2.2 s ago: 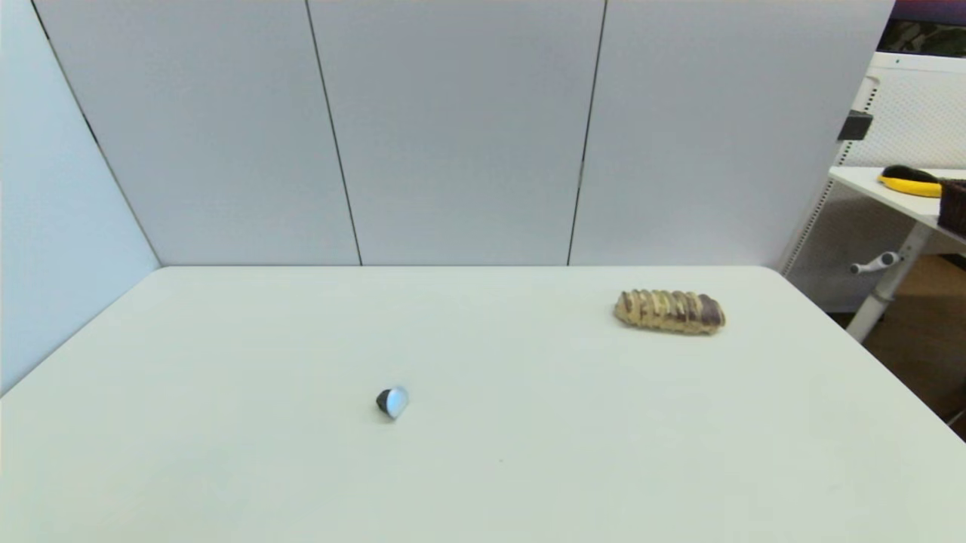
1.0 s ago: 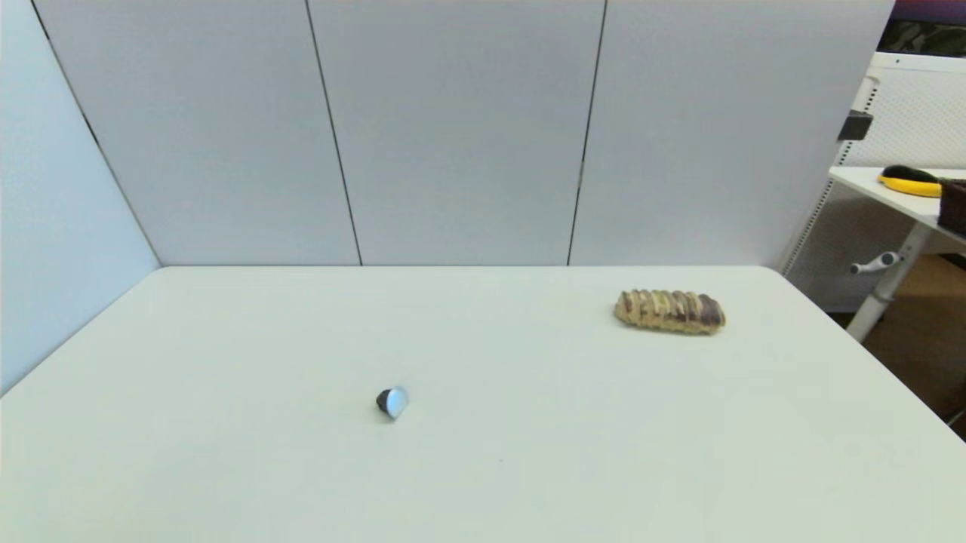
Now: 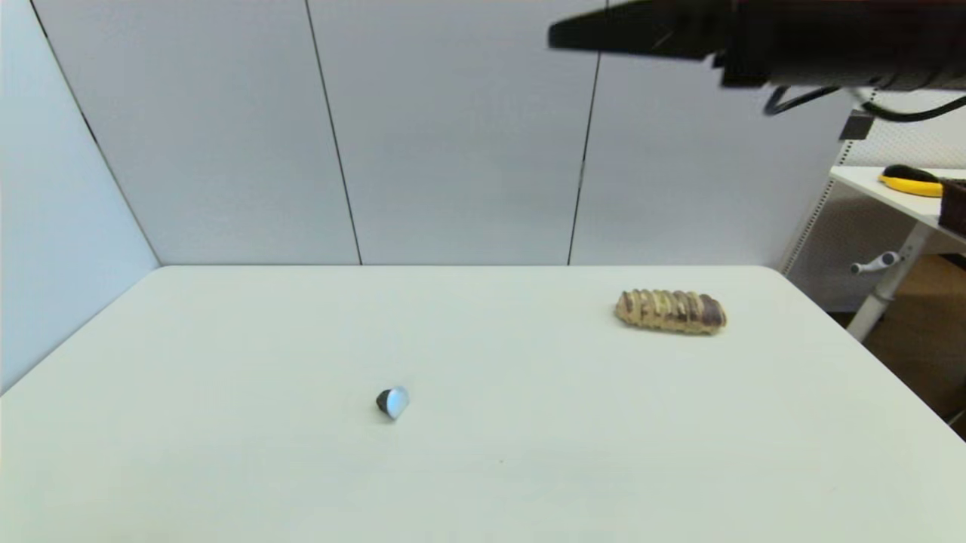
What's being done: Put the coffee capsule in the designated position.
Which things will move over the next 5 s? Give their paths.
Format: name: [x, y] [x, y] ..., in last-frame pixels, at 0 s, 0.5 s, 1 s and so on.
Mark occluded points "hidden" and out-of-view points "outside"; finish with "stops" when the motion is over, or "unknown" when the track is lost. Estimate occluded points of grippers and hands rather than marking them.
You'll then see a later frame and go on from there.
robot's right gripper: [607, 37] [437, 253] [431, 339] [415, 362] [405, 386] [396, 411] [387, 403] [391, 395] [394, 397] stops

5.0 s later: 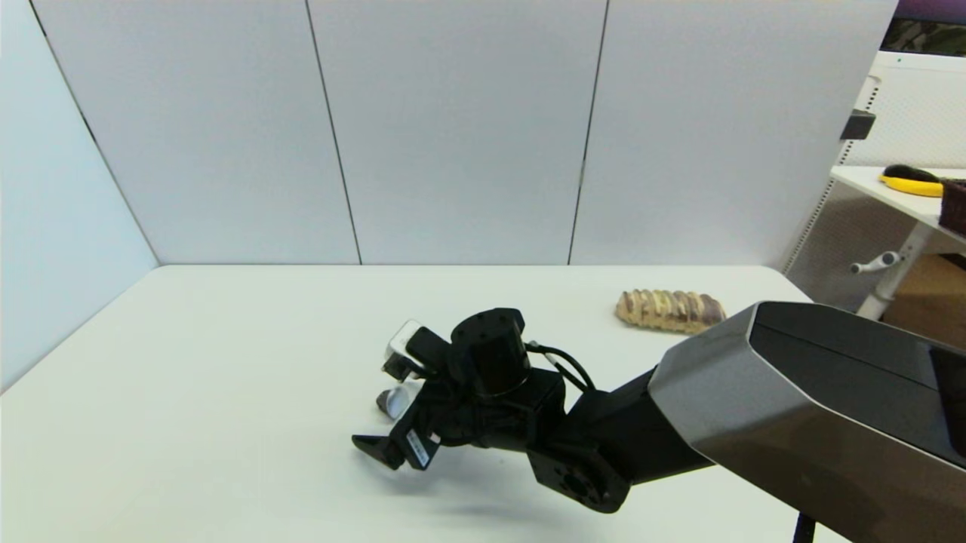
coffee capsule: [391, 401] [391, 401] [391, 401] [391, 402] [388, 418] [397, 389] [488, 255] [562, 247] [636, 239] [648, 257] [651, 258]
robot's right gripper: [393, 403] [388, 409] [386, 411] [387, 414] [387, 414] [394, 389] [486, 259] [616, 224] [650, 237] [653, 260] [655, 258]

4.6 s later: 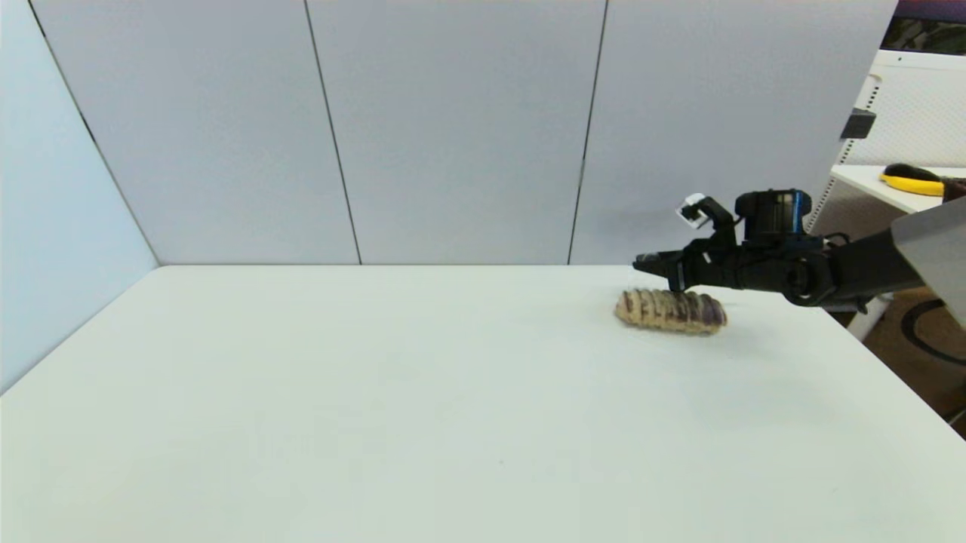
robot's right gripper: [653, 262] [656, 257] [659, 258] [670, 220] [713, 140] [851, 147] outside outside outside outside outside

